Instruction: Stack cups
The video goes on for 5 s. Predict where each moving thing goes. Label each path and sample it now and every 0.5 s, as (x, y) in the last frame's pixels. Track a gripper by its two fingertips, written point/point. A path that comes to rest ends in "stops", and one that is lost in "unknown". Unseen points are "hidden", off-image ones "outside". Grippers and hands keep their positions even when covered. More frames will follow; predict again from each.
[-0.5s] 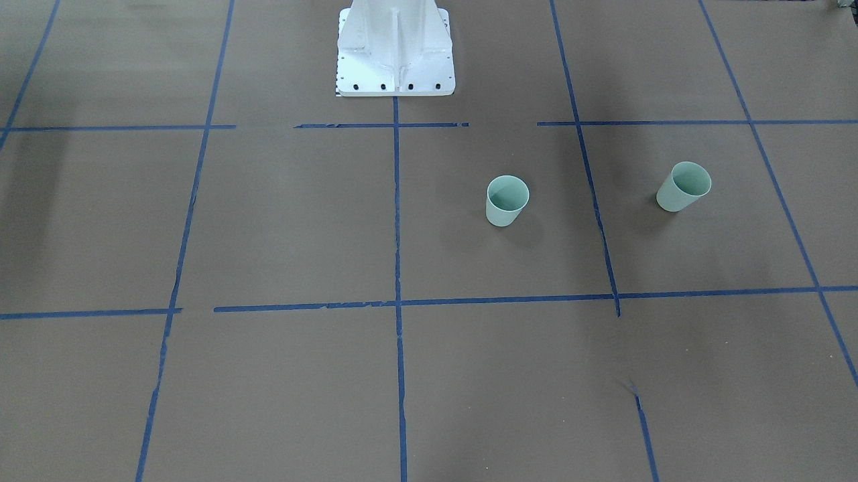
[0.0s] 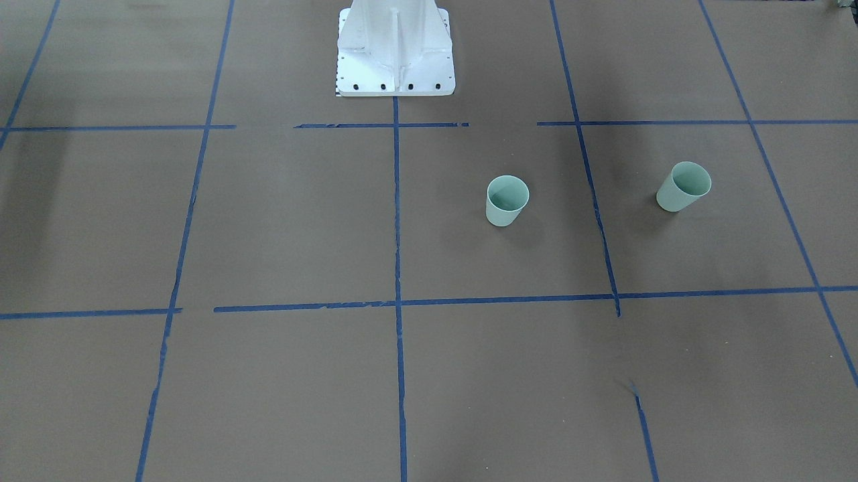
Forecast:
mint green cup: (684, 186) (684, 186) (684, 186) (684, 186) (684, 186) (682, 185) (681, 185) (656, 179) (627, 173) (537, 169) (522, 173)
robot's left gripper: outside outside/(824, 157) (778, 192)/(734, 189) (744, 196)/(702, 196) (732, 191)/(690, 191) (726, 186)/(690, 186) (698, 181)/(697, 181) (692, 173)/(691, 173) (648, 165)/(647, 165) (556, 161)/(555, 161) (540, 165)/(538, 165)

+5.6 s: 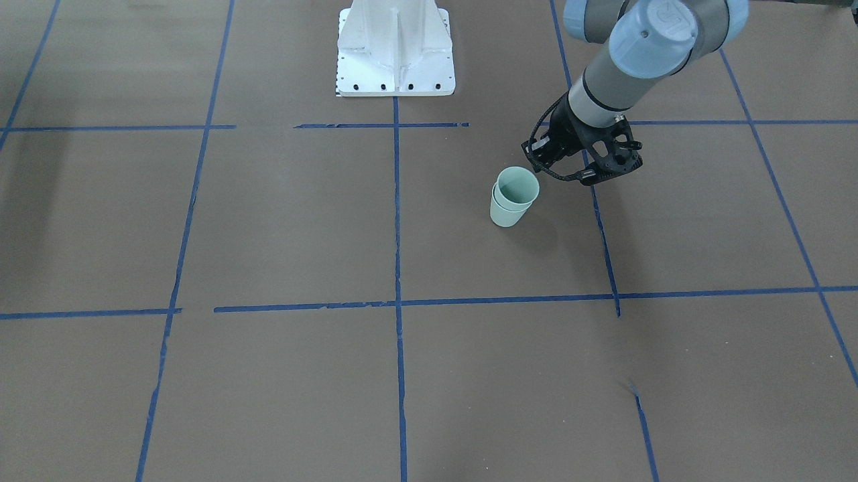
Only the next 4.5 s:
robot's left gripper: (540, 166)/(536, 167) (558, 159)/(523, 168) (644, 170)/(597, 172) (823, 174)/(769, 165) outside outside stops

